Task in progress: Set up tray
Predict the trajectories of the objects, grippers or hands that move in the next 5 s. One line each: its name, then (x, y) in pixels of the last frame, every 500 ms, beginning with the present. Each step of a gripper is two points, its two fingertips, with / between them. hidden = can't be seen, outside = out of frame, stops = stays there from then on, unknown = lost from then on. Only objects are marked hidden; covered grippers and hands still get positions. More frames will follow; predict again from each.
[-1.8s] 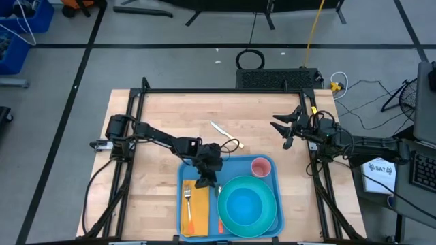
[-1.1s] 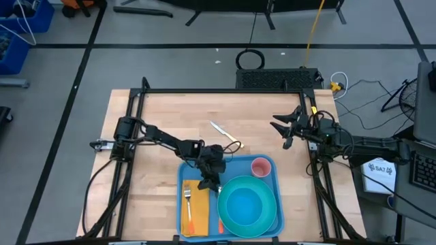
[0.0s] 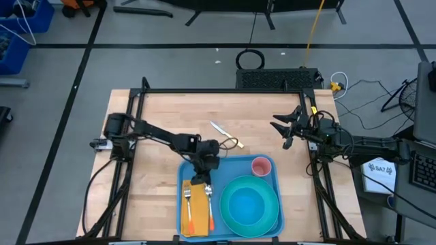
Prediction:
spoon with orange handle: (210, 207) (198, 208) (198, 203) (199, 182) (199, 165) (199, 164) (199, 164) (199, 166) (199, 166) (198, 167) (197, 171)
fork with orange handle: (189, 209) (189, 209) (189, 209) (188, 196) (188, 186) stops
folded yellow napkin: (195, 208) (195, 208) (195, 208) (194, 197) (193, 188) stops
blue plastic tray: (230, 197) (230, 197) (230, 197) (228, 190) (226, 184) stops
green plate with blue centre: (249, 206) (249, 206) (249, 206) (247, 200) (245, 195) stops
robot's left gripper: (210, 185)/(210, 185) (200, 185)/(200, 185) (199, 179)/(199, 182) (201, 174)/(199, 182) (207, 146)/(206, 156) (206, 144)/(205, 154) (206, 140)/(205, 149) (203, 150)/(201, 159) (203, 151)/(202, 160) (204, 155)/(203, 164) (202, 165)/(200, 173)

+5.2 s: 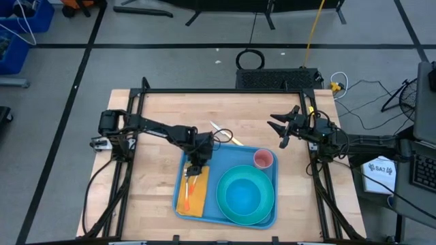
spoon with orange handle: (196, 174) (196, 182) (197, 178) (196, 176) (196, 176) (197, 177) (197, 177) (197, 181) (198, 184) stops
fork with orange handle: (187, 188) (186, 193) (186, 193) (186, 193) (186, 193) (186, 193) (186, 193) (186, 193) (187, 198) stops
folded yellow napkin: (193, 190) (191, 195) (191, 195) (191, 195) (191, 195) (191, 195) (191, 195) (191, 197) (191, 201) stops
robot's left gripper: (200, 166)/(199, 174) (198, 173)/(196, 180) (201, 157)/(199, 166) (200, 160)/(198, 169) (199, 162)/(198, 171) (197, 171)/(195, 180) (200, 164)/(198, 173) (198, 172)/(197, 180) (195, 178)/(193, 185) (201, 168)/(198, 177) (195, 155)/(195, 164)

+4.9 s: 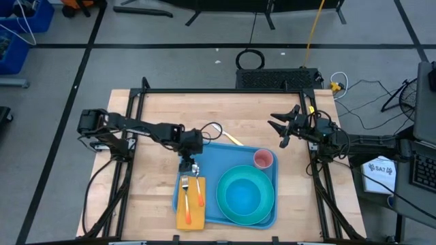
spoon with orange handle: (198, 185) (198, 185) (198, 185) (198, 187) (198, 192) stops
robot's left gripper: (196, 154)/(196, 163) (196, 160)/(194, 169) (196, 160)/(195, 169) (195, 163)/(194, 165) (195, 167)/(195, 167) (191, 174)/(191, 175) (191, 170)/(191, 172) (194, 167)/(193, 173) (193, 178)/(191, 184) (192, 193)/(190, 200) (189, 202)/(189, 202)

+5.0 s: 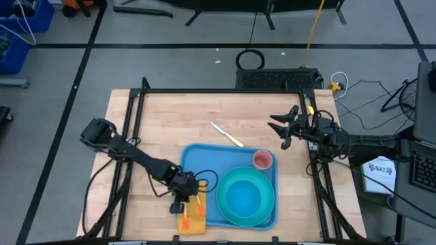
spoon with orange handle: (197, 194) (198, 194) (198, 193) (200, 182) (201, 175) (202, 167) (200, 156) stops
fork with orange handle: (186, 203) (185, 204) (185, 206) (189, 197) (189, 190) (190, 181) (187, 170) stops
folded yellow napkin: (191, 206) (191, 206) (192, 208) (195, 200) (196, 193) (196, 185) (194, 174) stops
blue plastic tray: (226, 186) (226, 186) (226, 186) (227, 186) (228, 183) (228, 180) stops
robot's left gripper: (189, 202)/(189, 202) (194, 201)/(194, 201) (193, 203)/(193, 203) (193, 192)/(193, 192) (193, 185)/(193, 185) (194, 179)/(194, 179) (192, 167)/(192, 167) (198, 168)/(198, 171) (199, 134)/(200, 140) (199, 131)/(200, 137) (199, 134)/(200, 140)

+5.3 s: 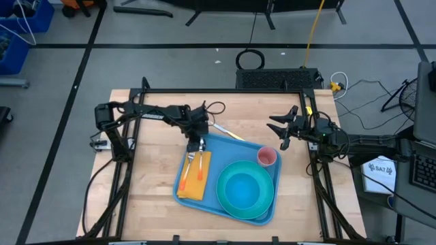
spoon with orange handle: (201, 159) (198, 160) (198, 160) (198, 160) (198, 159) (196, 156) (192, 158) (195, 158) stops
robot's left gripper: (201, 139)/(200, 145) (201, 142)/(201, 143) (204, 140)/(204, 141) (206, 138)/(206, 143) (207, 140)/(206, 145) (207, 142)/(207, 147) (206, 149)/(205, 154) (210, 148)/(209, 153) (197, 152)/(197, 158) (192, 158)/(193, 164) (191, 162)/(193, 167)

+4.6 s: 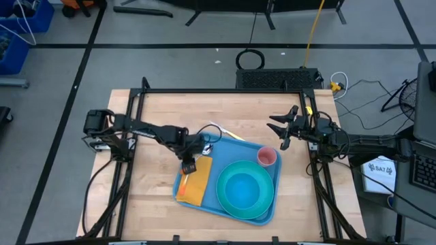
spoon with orange handle: (196, 159) (196, 159) (196, 159) (196, 159) (201, 166) (205, 172) (203, 164) (201, 169) (200, 173) (199, 177) (199, 180)
robot's left gripper: (191, 159)/(193, 164) (191, 161)/(193, 166) (189, 162)/(192, 167) (190, 165)/(190, 165) (194, 165)/(194, 165) (201, 177)/(201, 177) (201, 176)/(201, 176) (199, 179)/(199, 179) (196, 187)/(196, 187) (196, 187)/(197, 187) (195, 190)/(196, 190)

